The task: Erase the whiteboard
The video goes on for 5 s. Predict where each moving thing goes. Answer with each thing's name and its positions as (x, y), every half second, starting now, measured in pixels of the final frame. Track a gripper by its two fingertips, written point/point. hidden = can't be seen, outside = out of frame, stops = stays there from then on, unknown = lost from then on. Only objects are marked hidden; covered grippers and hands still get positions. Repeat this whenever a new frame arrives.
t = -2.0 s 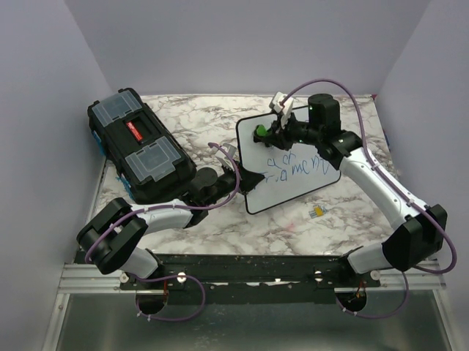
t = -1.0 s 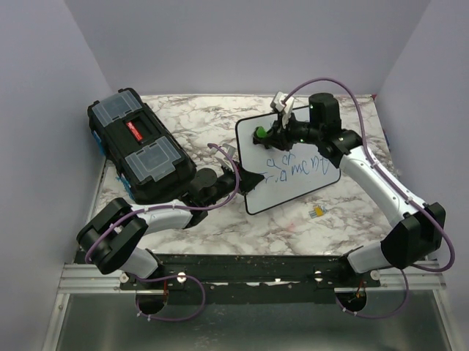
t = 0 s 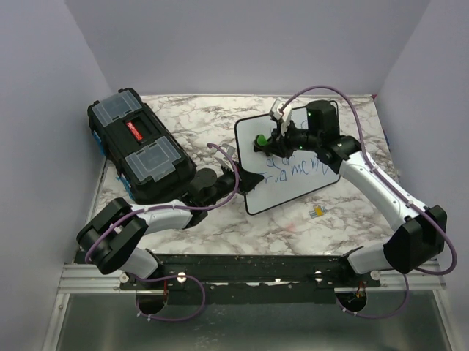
green and black eraser: (262, 144) (277, 132) (272, 137) (274, 135) (271, 154) (272, 147) (272, 154) (270, 140) (269, 140) (272, 140) (274, 141)
robot's right gripper: (263, 147)/(265, 144) (278, 126)/(280, 123) (274, 149)/(276, 146) (272, 135)/(274, 132) (275, 158)/(277, 155) (271, 153)/(273, 150) (274, 157)/(275, 154) (277, 143)/(279, 141) (271, 164)/(272, 161) (279, 136)/(282, 134) (274, 149)/(276, 146)

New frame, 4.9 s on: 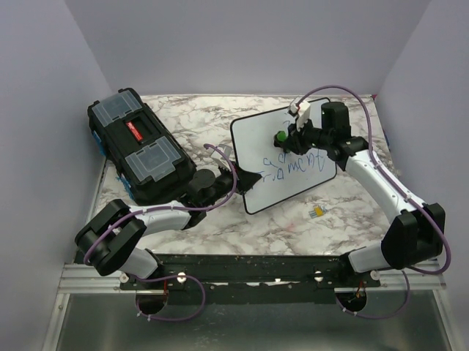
green and black eraser: (281, 140) (253, 143) (267, 128) (248, 151) (263, 151) (274, 153) (264, 163) (279, 135) (277, 141) (279, 140) (285, 126)
robot's right gripper: (281, 144)/(283, 142) (255, 145)/(256, 142) (272, 128)/(275, 126) (253, 153)/(255, 149) (272, 138)/(274, 135) (282, 147)/(284, 144) (264, 164)/(265, 160) (282, 139)/(284, 136) (272, 149)/(274, 146) (278, 128)/(280, 126) (284, 137)/(286, 134)

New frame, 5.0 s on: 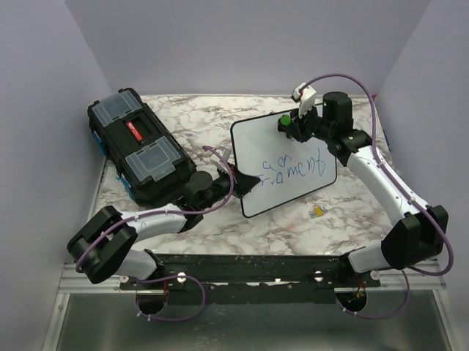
green and black eraser: (285, 124) (281, 143) (284, 125) (280, 146) (292, 119) (289, 128) (289, 141) (290, 143) (291, 138) (296, 144) (299, 134)
robot's right gripper: (286, 127)/(289, 125) (281, 146)/(283, 143) (285, 128)/(287, 125) (281, 149)/(283, 146) (293, 122)/(296, 120) (285, 151)/(286, 149) (296, 128)/(299, 125) (287, 158)/(288, 155) (299, 128)/(302, 125) (289, 158)/(290, 155) (303, 138)/(305, 136)

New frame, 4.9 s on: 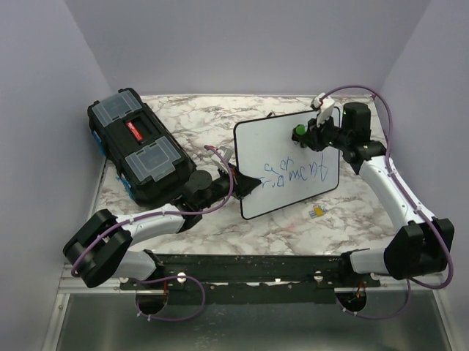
green and black eraser: (300, 134) (297, 135) (298, 143) (299, 142) (298, 132) (297, 128) (298, 126) (300, 125) (297, 145) (303, 137) (302, 140)
robot's right gripper: (300, 137)/(303, 135) (292, 155)/(294, 153) (301, 141)/(304, 139) (292, 152)/(294, 150) (302, 139)/(305, 138) (294, 140)/(297, 138) (301, 140)/(304, 138) (298, 131)/(301, 130) (300, 148)/(302, 146) (302, 125)/(305, 123) (301, 148)/(303, 146)

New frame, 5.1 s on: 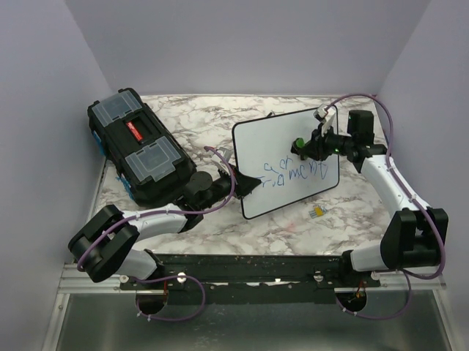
green and black eraser: (299, 147) (300, 148) (301, 149) (305, 137) (311, 138) (307, 131) (306, 123) (257, 149) (330, 126) (272, 135) (257, 144)
robot's right gripper: (299, 151)/(300, 149) (307, 129)/(310, 128) (304, 152)/(306, 150) (307, 133)/(310, 132) (307, 145)/(309, 144) (311, 131)/(314, 130) (304, 127)/(306, 125) (259, 152)/(260, 149) (328, 128)/(330, 128) (274, 138)/(276, 136) (296, 126)/(299, 125)

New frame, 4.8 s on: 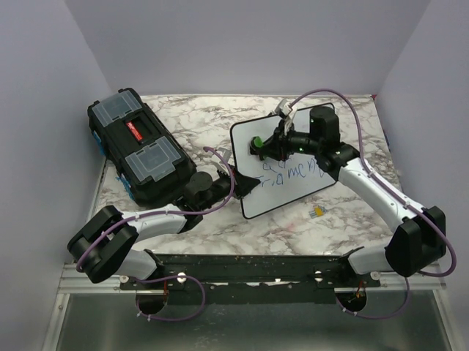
green and black eraser: (257, 146) (257, 141) (257, 136) (287, 128) (303, 130) (264, 140) (304, 125) (294, 121) (264, 138) (296, 134) (302, 129)
robot's right gripper: (259, 148)/(261, 146) (323, 123)/(326, 123) (251, 146)/(253, 143) (305, 115)/(308, 114) (314, 128)/(316, 127) (265, 143)/(267, 141) (303, 128)/(305, 127) (254, 142)/(256, 140) (263, 137)/(265, 134) (299, 135)/(302, 133) (323, 121)/(326, 121)

